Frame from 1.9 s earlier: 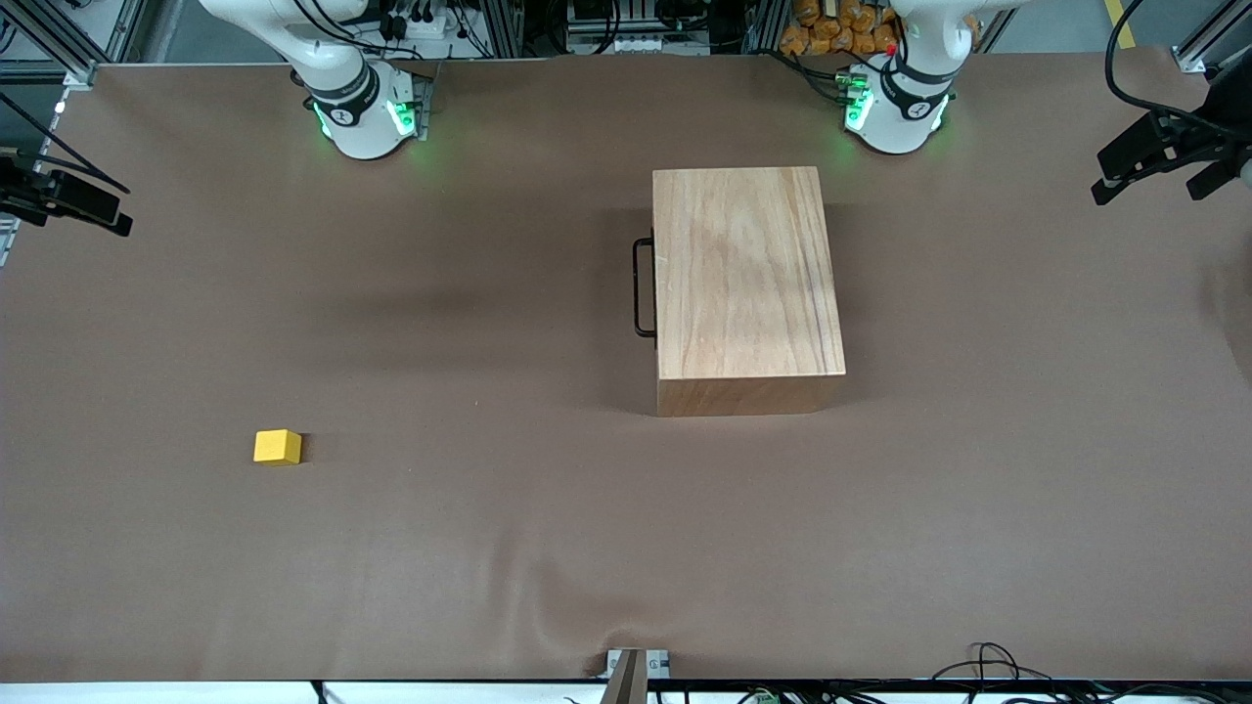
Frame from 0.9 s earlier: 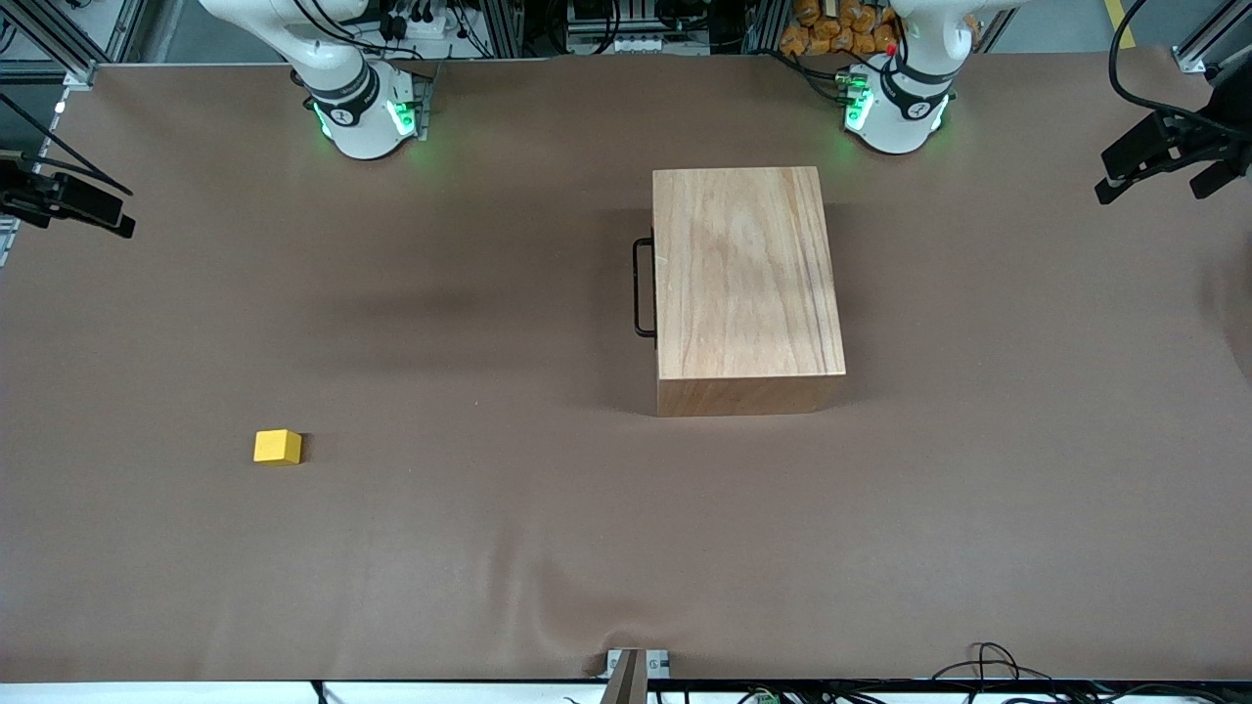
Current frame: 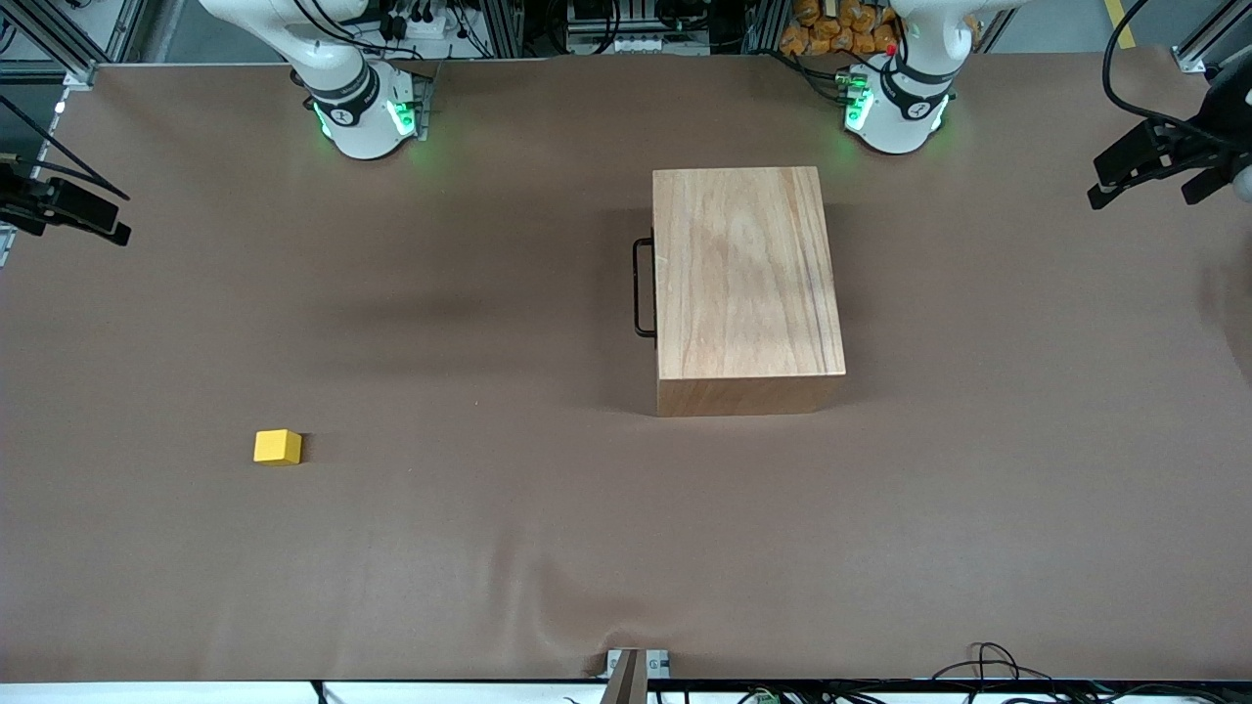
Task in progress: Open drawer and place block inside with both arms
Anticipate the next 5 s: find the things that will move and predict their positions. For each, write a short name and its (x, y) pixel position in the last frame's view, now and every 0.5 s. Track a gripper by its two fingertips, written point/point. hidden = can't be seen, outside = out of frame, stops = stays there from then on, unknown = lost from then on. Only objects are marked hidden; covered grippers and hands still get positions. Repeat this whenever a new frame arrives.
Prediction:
robot's left gripper: (1097, 202)/(1183, 196) (1092, 203)/(1179, 197) (1091, 203)/(1178, 198) (1093, 203)/(1179, 198) (1095, 203)/(1182, 197) (1095, 204)/(1182, 197) (1094, 204)/(1180, 198) (1094, 204)/(1180, 198) (1094, 204)/(1180, 199) (1086, 205)/(1172, 200) (1045, 215)/(1129, 214)
robot's right gripper: (48, 228)/(125, 237) (47, 232)/(125, 241) (48, 235)/(126, 244) (43, 239)/(121, 248) (52, 252)/(130, 260) (63, 259)/(141, 265) stops

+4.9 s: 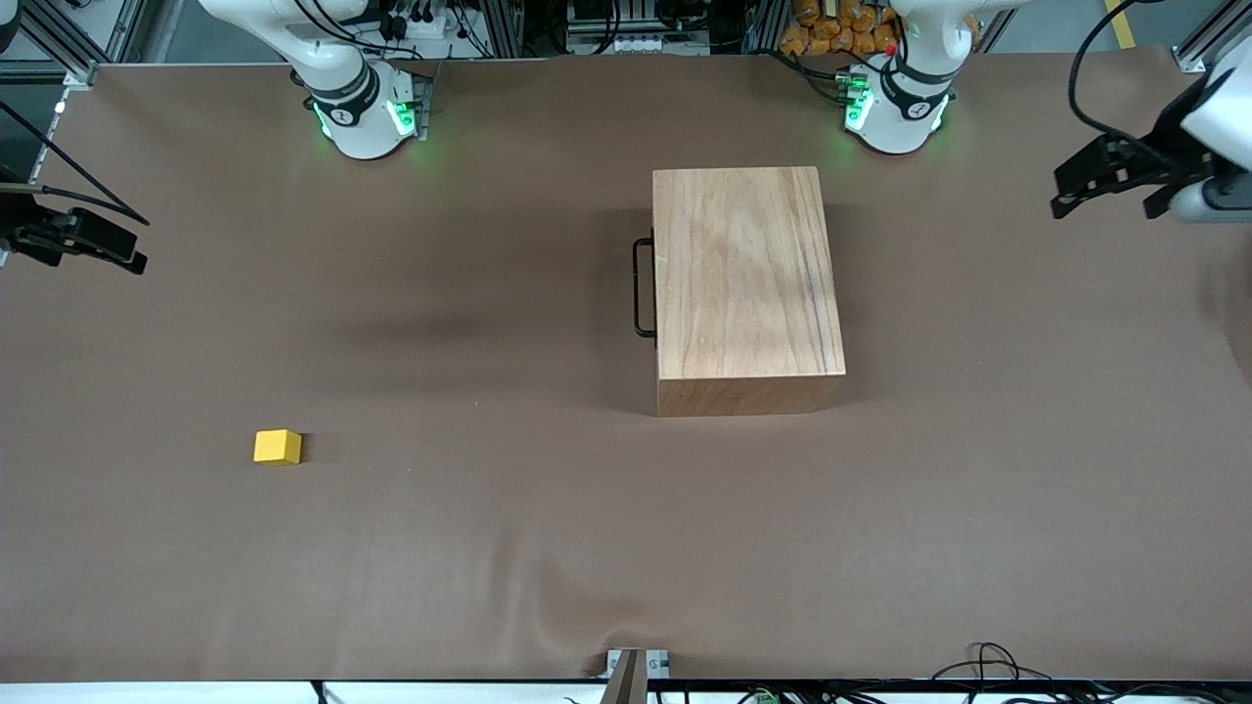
robot's left gripper: (1058, 212)/(1143, 211) (927, 233)/(1007, 231) (805, 241)/(882, 234) (701, 261)/(773, 251) (619, 278)/(684, 266) (566, 278)/(629, 269) (560, 286)/(619, 278) (562, 288)/(617, 281) (575, 294)/(628, 285) (584, 294)/(636, 286) (588, 292)/(640, 284)

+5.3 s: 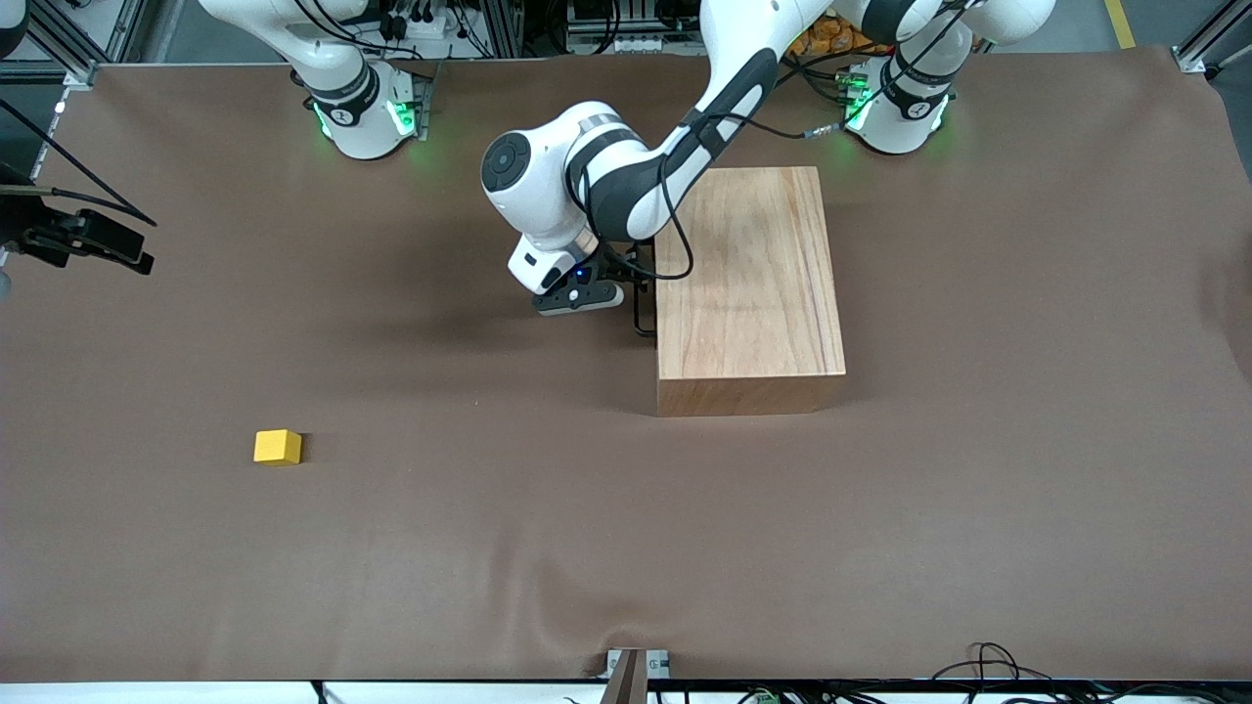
wooden drawer with black handle: (720, 289) (714, 289) (702, 289) (688, 289) (677, 289) (651, 291) (645, 291) (639, 291) stops
robot's left gripper: (589, 294)/(640, 286) (579, 297)/(631, 291) (562, 290)/(614, 286) (550, 289)/(602, 287) (538, 292)/(590, 292) (510, 288)/(564, 291) (491, 288)/(546, 293) (484, 295)/(541, 301) (488, 291)/(545, 296) (528, 257)/(598, 255) (738, 288)/(818, 270)
robot's right gripper: (70, 260)/(148, 266) (92, 274)/(169, 278) (118, 333)/(196, 333) (100, 395)/(182, 396) (105, 444)/(187, 446) (47, 435)/(111, 448) (110, 428)/(173, 438) (162, 401)/(222, 410) (213, 428)/(269, 434) (229, 440)/(283, 428) (221, 463)/(276, 447)

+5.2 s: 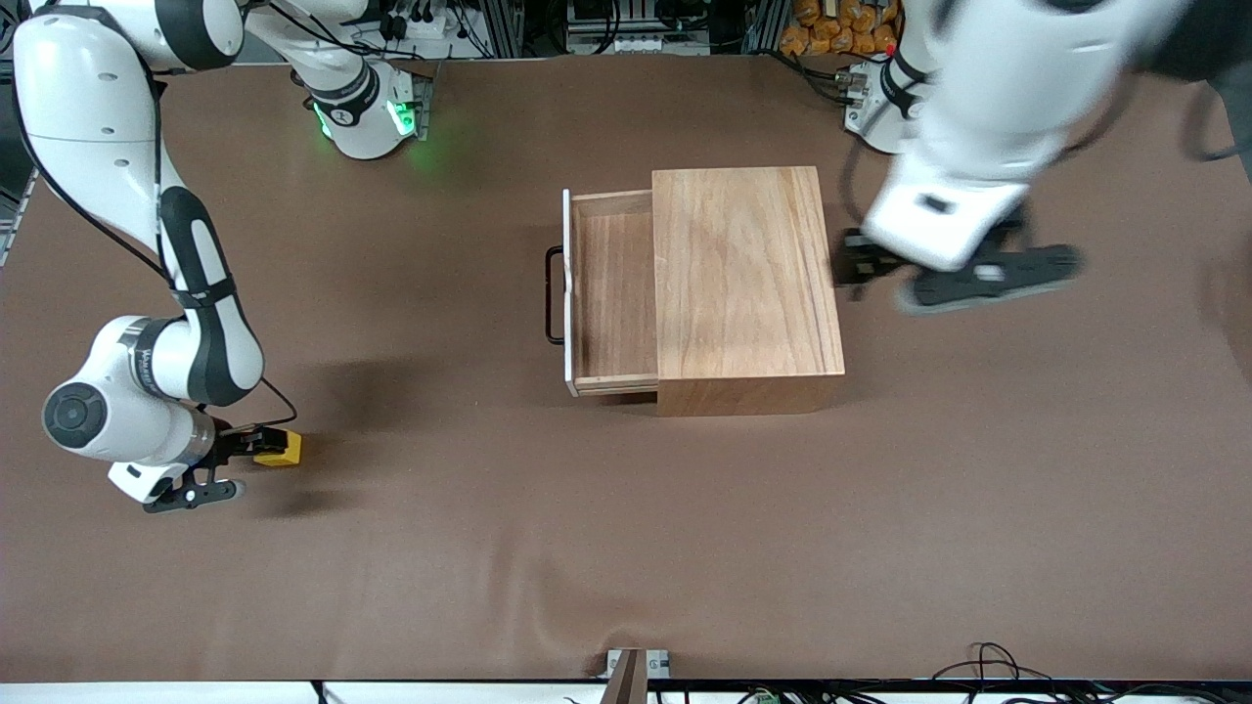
yellow block: (278, 448) (279, 448) (279, 448) (275, 448) (273, 446) (272, 446) (272, 446) (286, 453) (300, 460) (375, 426) (489, 362)
robot's left gripper: (855, 293)/(941, 276) (1115, 294)/(1204, 280) (1145, 294)/(1224, 280) (1077, 283)/(1161, 279) (1049, 237)/(1134, 235) (1054, 206)/(1139, 204) (1061, 184)/(1147, 178) (1056, 193)/(1142, 189) stops
robot's right gripper: (226, 458)/(279, 448) (242, 452)/(295, 447) (241, 452)/(294, 447) (230, 452)/(283, 449) (240, 430)/(291, 433) (245, 428)/(293, 431) (250, 433)/(291, 436) (258, 437)/(288, 439) (261, 463)/(293, 456) (361, 428)/(393, 413) (471, 355)/(506, 348)

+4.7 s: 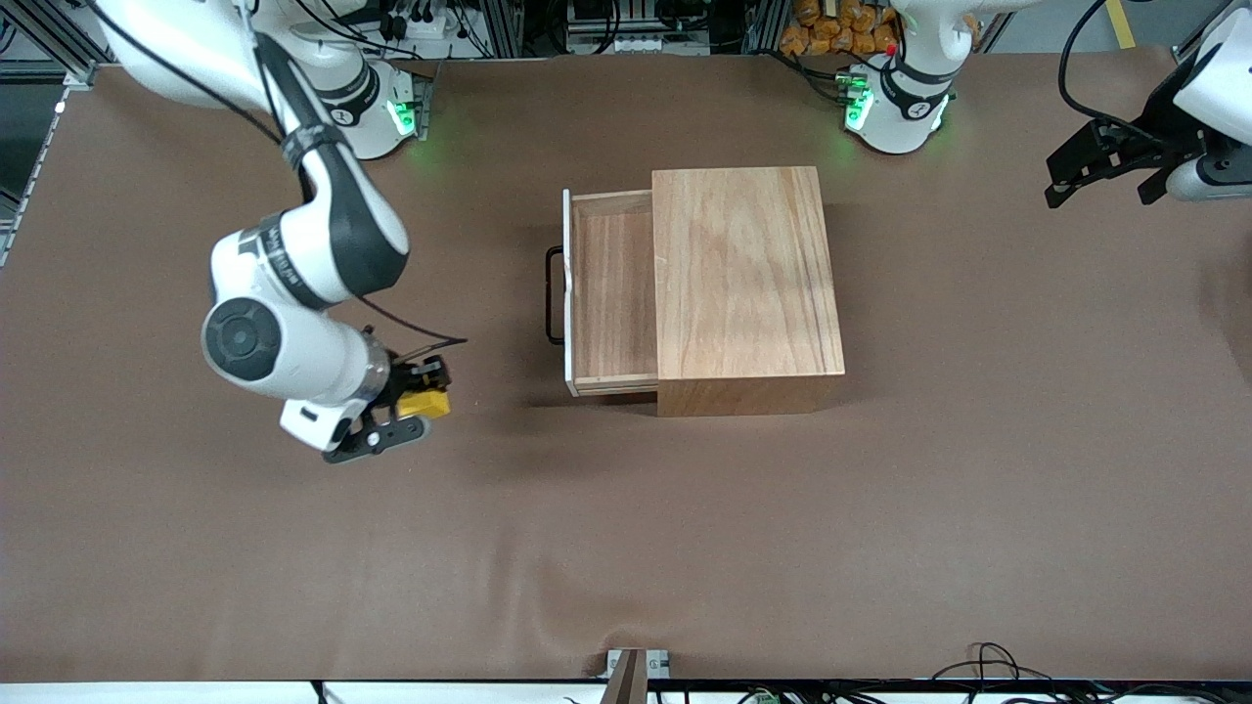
yellow block: (423, 401) (534, 336) (587, 303) (599, 293) (614, 289) stops
robot's right gripper: (407, 396)/(441, 385) (517, 324)/(553, 319) (571, 294)/(606, 293) (582, 285)/(616, 284) (584, 278)/(627, 277) (573, 280)/(630, 279) (498, 332)/(558, 332) (310, 358)/(374, 354) (168, 298)/(239, 296) (104, 225)/(176, 229) (64, 196)/(141, 204)

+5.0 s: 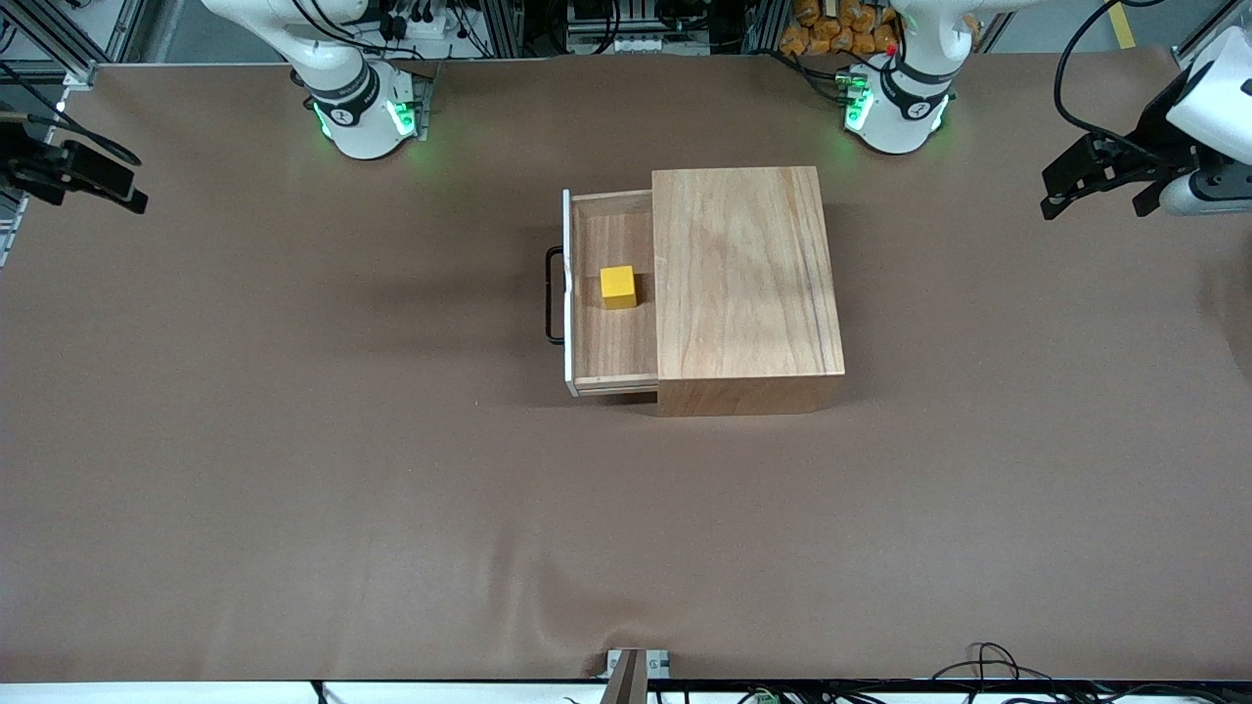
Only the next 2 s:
robot's right gripper: (66, 197)/(142, 205) (45, 184)/(124, 194) stops

